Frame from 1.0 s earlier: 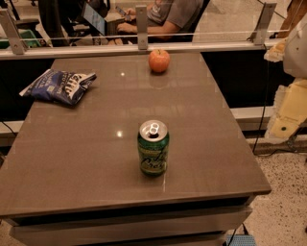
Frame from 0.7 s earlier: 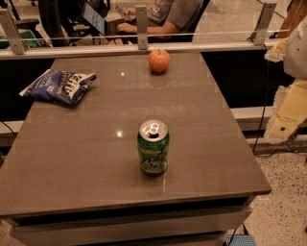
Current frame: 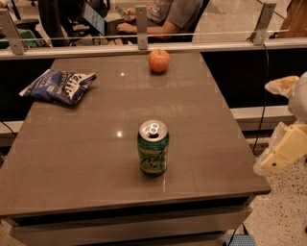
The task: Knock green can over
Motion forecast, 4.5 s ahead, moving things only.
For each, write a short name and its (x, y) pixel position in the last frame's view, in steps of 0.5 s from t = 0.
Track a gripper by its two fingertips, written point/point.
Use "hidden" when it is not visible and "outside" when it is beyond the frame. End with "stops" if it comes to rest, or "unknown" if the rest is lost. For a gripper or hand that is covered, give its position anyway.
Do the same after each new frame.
green soda can: (153, 148) (153, 148) (153, 148) (153, 148) (153, 148) (152, 146) (147, 138) (139, 127) (134, 114) (137, 113)
robot gripper: (256, 171)/(266, 86) (232, 172)/(245, 94) (208, 172)/(224, 101) (184, 166)/(205, 102) (163, 167)/(188, 106) (149, 161)/(175, 103) (137, 144)/(165, 89) (126, 120)/(157, 68) (124, 110)/(156, 56) (152, 122)/(178, 64)

